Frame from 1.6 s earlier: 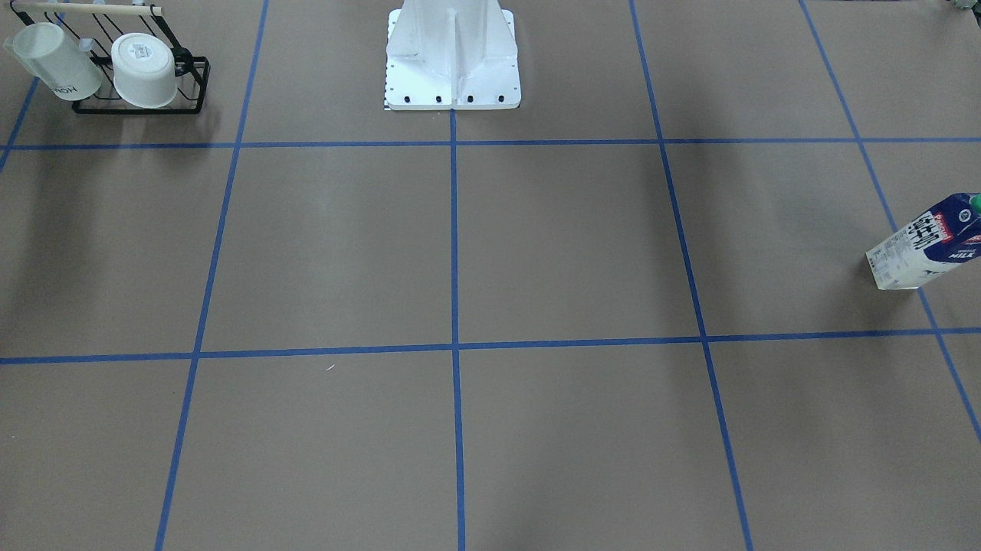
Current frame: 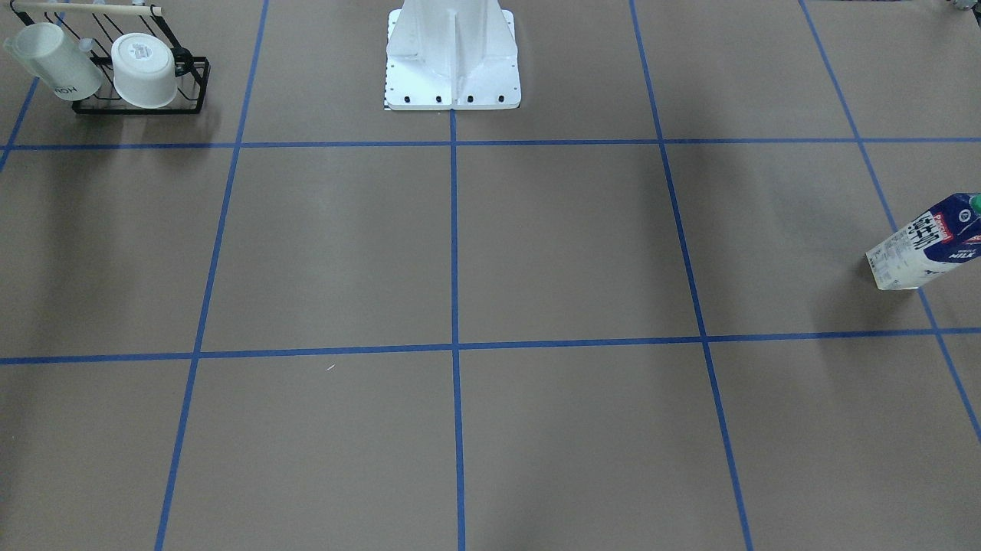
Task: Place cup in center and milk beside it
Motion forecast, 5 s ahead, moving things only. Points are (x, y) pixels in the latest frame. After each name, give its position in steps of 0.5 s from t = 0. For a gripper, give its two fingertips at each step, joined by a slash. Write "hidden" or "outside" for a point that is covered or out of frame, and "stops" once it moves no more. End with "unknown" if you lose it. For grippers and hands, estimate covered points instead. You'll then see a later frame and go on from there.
white mug: hidden hidden hidden hidden hidden hidden hidden hidden (155, 344) (243, 306) (358, 255)
robot's right gripper: outside outside outside outside outside outside outside outside (110, 326)/(107, 327) (319, 303)/(316, 304) (431, 242)/(429, 242)

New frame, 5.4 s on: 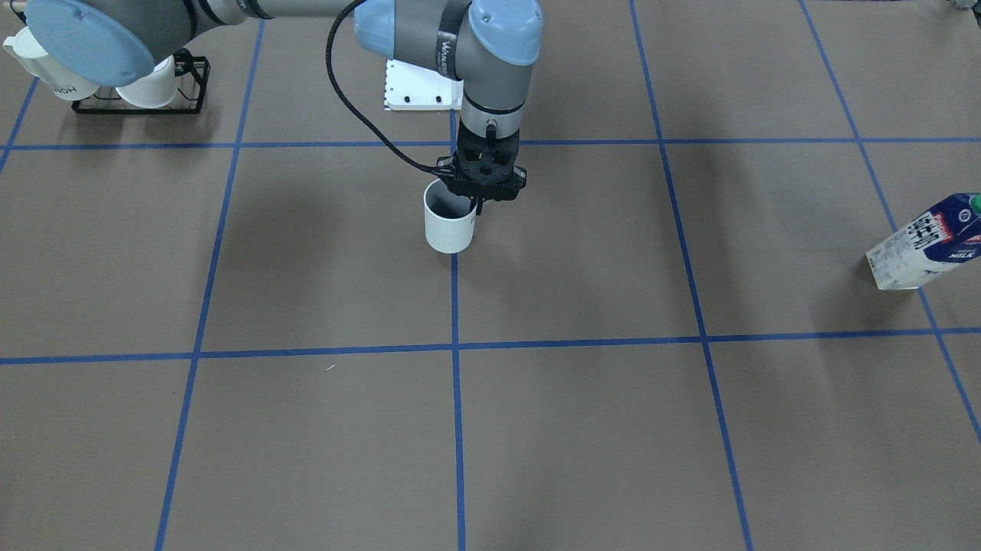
robot's left gripper: outside outside outside outside outside outside outside outside outside outside outside/(953, 216)
robot's right gripper: (475, 212)/(473, 211) (483, 207)/(481, 207) (487, 212)/(485, 211) (491, 225)/(472, 223) (503, 231)/(447, 230) (361, 298)/(284, 309) (64, 335)/outside outside outside stops

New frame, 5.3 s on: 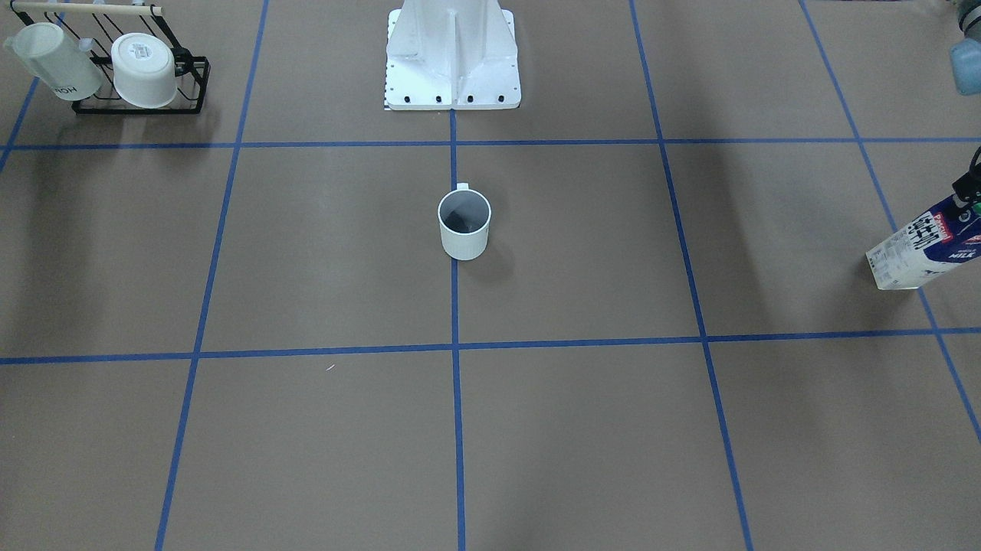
blue and white milk carton: (929, 243) (927, 243) (878, 245) (794, 247) (711, 249) (637, 237) (566, 221) (528, 213) stops
robot's left gripper: outside/(944, 218) (975, 227)/(943, 223) (971, 220)/(942, 217) (930, 208)/(902, 207) (766, 226)/(737, 227) (612, 208)/(582, 212) (558, 191)/(528, 194) (545, 187)/(515, 189) (558, 173)/(500, 175) (592, 173)/(531, 176) (743, 217)/(678, 216)

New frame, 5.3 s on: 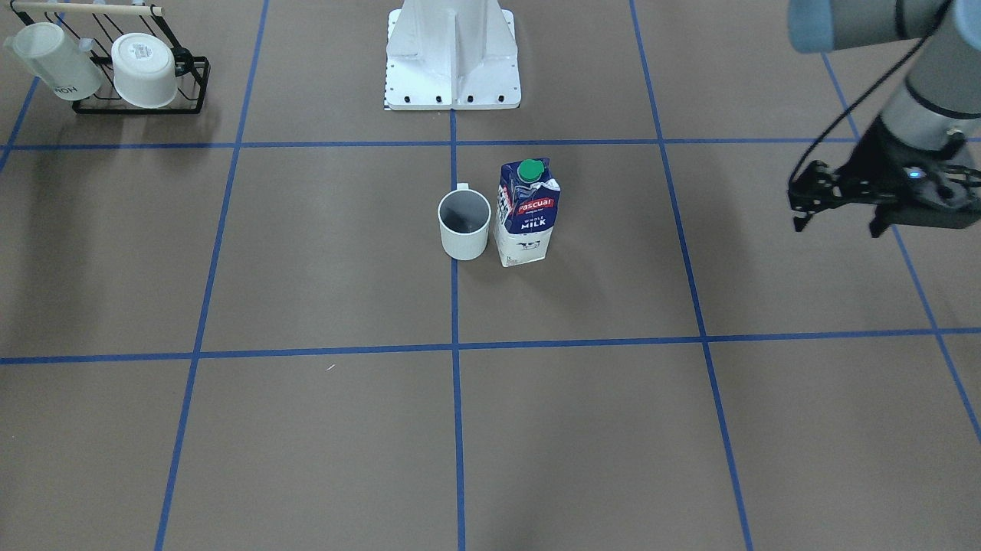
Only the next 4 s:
robot's left gripper: (865, 235)/(795, 229) outside/(979, 215) outside outside outside stops

